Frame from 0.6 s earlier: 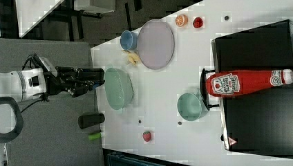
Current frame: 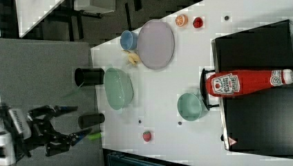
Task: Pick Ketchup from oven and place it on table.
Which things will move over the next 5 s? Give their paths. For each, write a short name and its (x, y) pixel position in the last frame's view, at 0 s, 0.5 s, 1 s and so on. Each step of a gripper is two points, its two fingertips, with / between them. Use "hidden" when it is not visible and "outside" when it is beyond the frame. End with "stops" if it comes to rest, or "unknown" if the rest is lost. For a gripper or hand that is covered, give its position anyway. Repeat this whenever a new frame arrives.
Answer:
red ketchup bottle: (245, 83) (245, 83) (245, 83) (245, 83) (249, 83) (252, 84) (251, 82) (219, 78) (164, 75) (128, 76) (139, 82)
black two-finger gripper: (78, 108)/(92, 130) (122, 94)/(135, 120) (167, 79)/(178, 110) (212, 64)/(221, 99) (221, 68)/(228, 98) (229, 72)/(234, 97) (229, 71)/(235, 96) (198, 68)/(207, 92) (150, 69)/(161, 89) (122, 76)/(132, 90) (135, 84)/(145, 94)

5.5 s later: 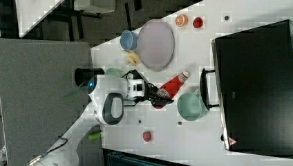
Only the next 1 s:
red ketchup bottle: (170, 89) (176, 90) (181, 91)
black two-finger gripper: (165, 91)/(174, 101) (155, 87)/(164, 98) (145, 83)/(155, 96)

